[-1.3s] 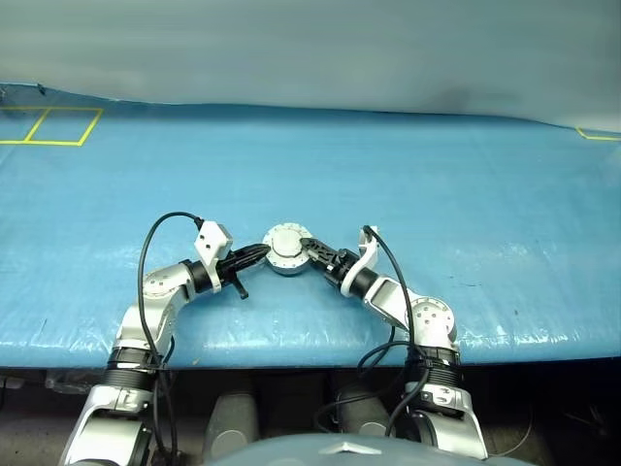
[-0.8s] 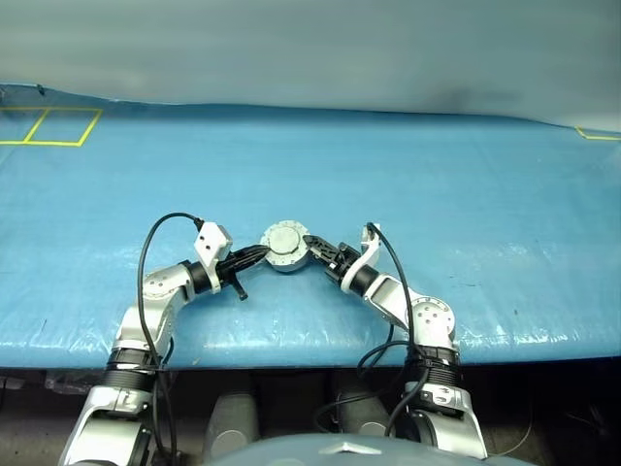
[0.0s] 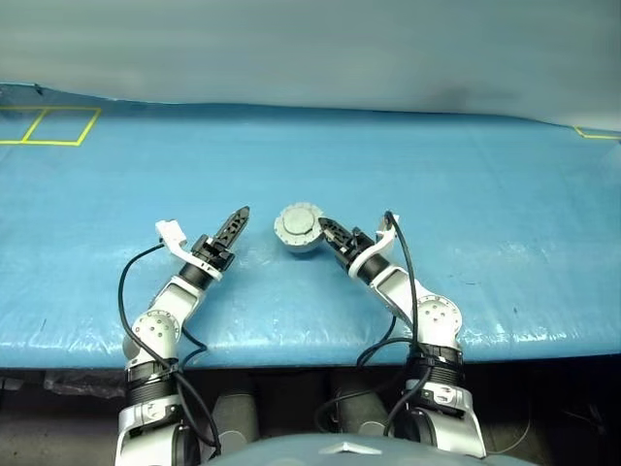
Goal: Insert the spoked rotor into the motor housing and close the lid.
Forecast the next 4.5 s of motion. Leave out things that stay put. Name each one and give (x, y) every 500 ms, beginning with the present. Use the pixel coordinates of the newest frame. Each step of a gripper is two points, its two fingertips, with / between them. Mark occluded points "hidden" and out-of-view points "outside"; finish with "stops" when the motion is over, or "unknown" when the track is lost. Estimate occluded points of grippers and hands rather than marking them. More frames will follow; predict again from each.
round silver motor housing: (300, 227) (290, 195) (272, 182) (262, 197) (255, 202) (221, 213) (197, 212) (173, 212) stops
left gripper: (248, 207)/(247, 215) (260, 199)/(266, 213) (267, 188)/(280, 207) (261, 177)/(266, 195) (254, 185)/(257, 201) (219, 196)/(223, 211) (188, 192)/(192, 206) (157, 188)/(161, 202) (194, 211)/(206, 236) (270, 231)/(288, 268)
right gripper: (318, 218)/(320, 230) (311, 190)/(312, 202) (296, 177)/(299, 190) (285, 191)/(291, 202) (284, 191)/(291, 203) (288, 193)/(293, 206) (285, 200)/(291, 214) (282, 206)/(289, 222) (307, 220)/(320, 221) (338, 238)/(358, 219)

